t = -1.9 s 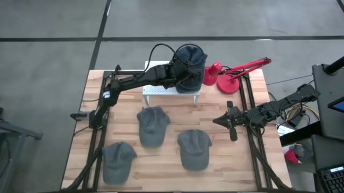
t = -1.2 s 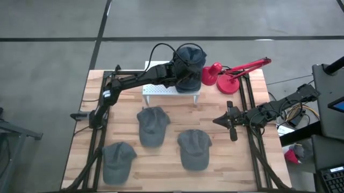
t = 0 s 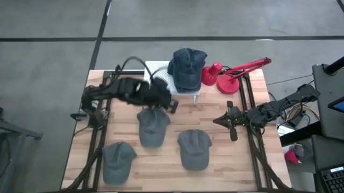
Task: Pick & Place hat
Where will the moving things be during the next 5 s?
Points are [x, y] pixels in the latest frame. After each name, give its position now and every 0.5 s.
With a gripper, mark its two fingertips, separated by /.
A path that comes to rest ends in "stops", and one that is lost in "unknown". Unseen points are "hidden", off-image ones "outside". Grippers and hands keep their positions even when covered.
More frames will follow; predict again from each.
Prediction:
gray baseball cap: [153, 126] [153, 126] [153, 126] [153, 126] [152, 126] [152, 127] [154, 127] [157, 119] [160, 95] [156, 76] [152, 70]
robot's left gripper: [168, 96]/[172, 98] [157, 121]/[162, 123] [154, 125]/[159, 126] [149, 124]/[160, 126] [149, 128]/[160, 128] [153, 129]/[156, 129] [160, 129]/[160, 129] [159, 121]/[159, 121] [160, 94]/[160, 94] [154, 76]/[154, 76] [153, 70]/[153, 70]

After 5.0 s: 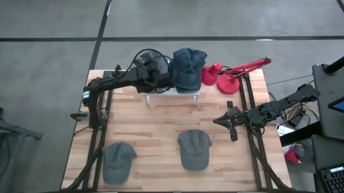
gray baseball cap: [152, 70] [156, 72] [158, 73] [158, 74] stops
robot's left gripper: [153, 70]/[153, 70] [157, 71]/[157, 71] [159, 71]/[159, 71] [159, 73]/[159, 73] [159, 73]/[160, 73] [158, 73]/[162, 73] [158, 72]/[162, 73] [160, 74]/[164, 75] [161, 73]/[165, 74] [162, 68]/[166, 69] [155, 95]/[159, 96]

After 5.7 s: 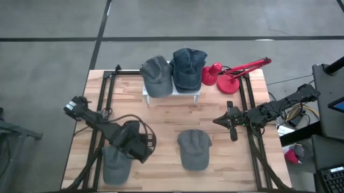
gray baseball cap: [118, 162] [118, 162] [118, 162] [118, 162] [118, 162] [118, 162] [118, 162] [118, 162] [118, 162] [120, 160] [125, 158]
robot's left gripper: [141, 140]/[146, 140] [141, 147]/[146, 147] [141, 148]/[145, 149] [142, 148]/[146, 148] [140, 150]/[148, 150] [138, 154]/[147, 154] [129, 166]/[139, 166] [117, 167]/[127, 166] [120, 163]/[128, 163] [127, 161]/[129, 161] [134, 160]/[134, 160]

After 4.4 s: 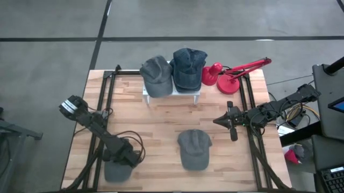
gray baseball cap: [119, 160] [123, 159] [134, 155] [145, 148] [154, 129] [159, 103] [158, 77] [158, 67] [157, 68] [158, 71] [159, 74]
robot's left gripper: [125, 161]/[129, 161] [132, 161]/[133, 161] [140, 158]/[140, 158] [151, 147]/[151, 147] [160, 129]/[160, 129] [162, 99]/[162, 99] [159, 74]/[160, 74] [160, 62]/[161, 63] [158, 65]/[158, 65] [158, 66]/[158, 66] [162, 71]/[162, 71]

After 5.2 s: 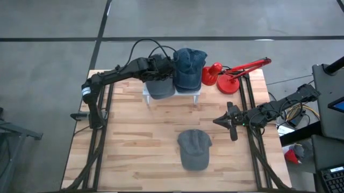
robot's left gripper: [163, 71]/[163, 70] [163, 71]/[165, 71] [160, 69]/[165, 69] [162, 74]/[166, 74] [161, 92]/[165, 94] [153, 103]/[158, 106] [140, 106]/[144, 109] [138, 117]/[141, 121] [136, 117]/[138, 121] stops
robot's right gripper: [213, 122]/[213, 121] [213, 122]/[213, 121] [213, 122]/[213, 121] [213, 122]/[213, 121] [214, 127]/[214, 127] [209, 135]/[209, 135] [208, 145]/[208, 145] [203, 148]/[203, 148] [205, 147]/[206, 147] stops

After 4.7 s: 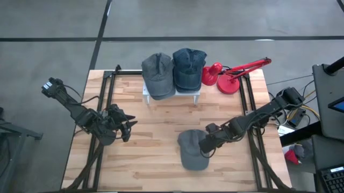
gray baseball cap: [195, 149] [195, 149] [195, 149] [195, 149] [195, 149] [195, 149] [194, 149] [192, 148] [190, 146] stops
robot's right gripper: [207, 147]/[207, 147] [207, 148]/[208, 147] [205, 148]/[206, 148] [204, 150]/[205, 149] [203, 148]/[212, 142] [199, 145]/[210, 142] [196, 142]/[207, 142] [190, 147]/[202, 147] [188, 148]/[200, 147] [184, 144]/[195, 139] [187, 144]/[196, 141]

